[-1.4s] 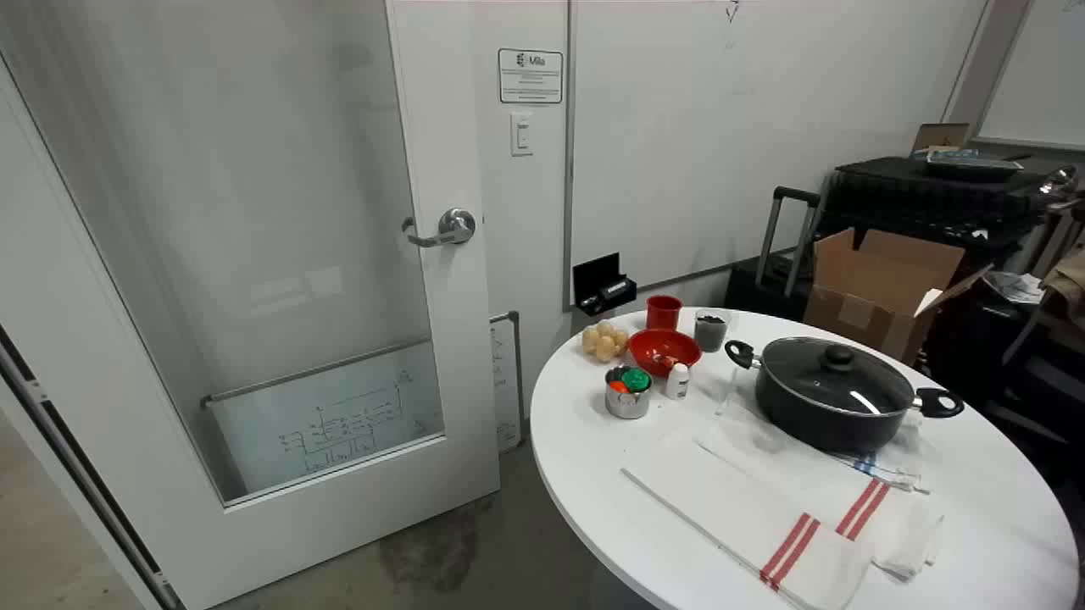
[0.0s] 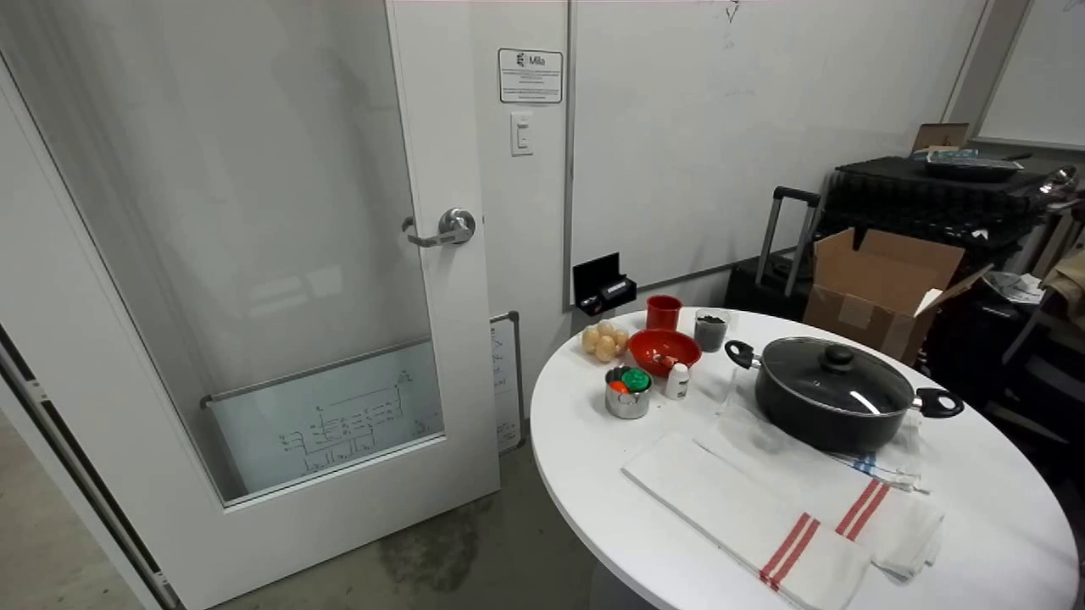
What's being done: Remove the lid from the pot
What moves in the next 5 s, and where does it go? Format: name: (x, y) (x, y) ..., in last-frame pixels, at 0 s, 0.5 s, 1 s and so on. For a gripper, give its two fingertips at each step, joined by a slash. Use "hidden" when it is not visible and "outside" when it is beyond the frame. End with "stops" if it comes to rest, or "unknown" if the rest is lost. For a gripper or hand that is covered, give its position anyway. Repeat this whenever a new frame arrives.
glass pot lid with black knob: (838, 374) (838, 374) (838, 374) (838, 374) (838, 374) (838, 374) (838, 374) (838, 374) (838, 374) (838, 373) (848, 353)
gripper: outside (1077, 239)/(1049, 258) (989, 285)/(966, 303) (929, 312)/(907, 328) (889, 327)/(867, 343) (868, 338)/(847, 353) (864, 347)/(844, 362) (855, 350)/(835, 364) (849, 357)/(838, 366) (849, 357)/(838, 364) (859, 340)/(849, 348)

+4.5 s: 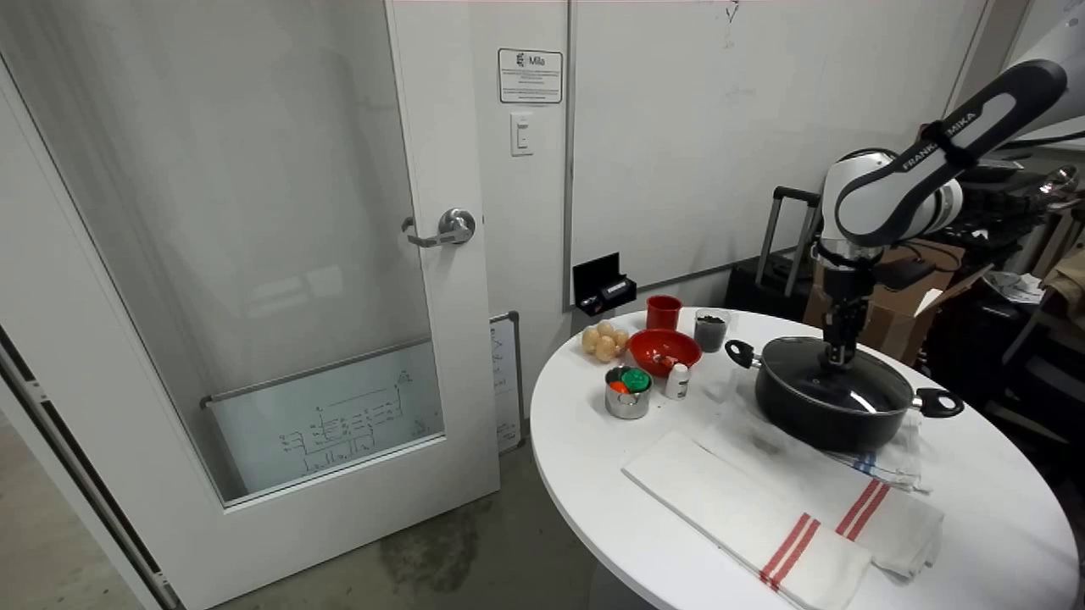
glass pot lid with black knob: (838, 374) (847, 354) (845, 342) (821, 356) (790, 383) (766, 410) (754, 427) (748, 441) (742, 455) (737, 473) (736, 476)
gripper: (849, 357)/(838, 364) (858, 342)/(848, 350) (858, 317)/(850, 327) (828, 330)/(824, 343) (794, 353)/(791, 369) (769, 383)/(766, 400) (754, 399)/(752, 417) (749, 412)/(747, 430) (748, 427)/(746, 446) (741, 446)/(738, 465) (744, 447)/(740, 468)

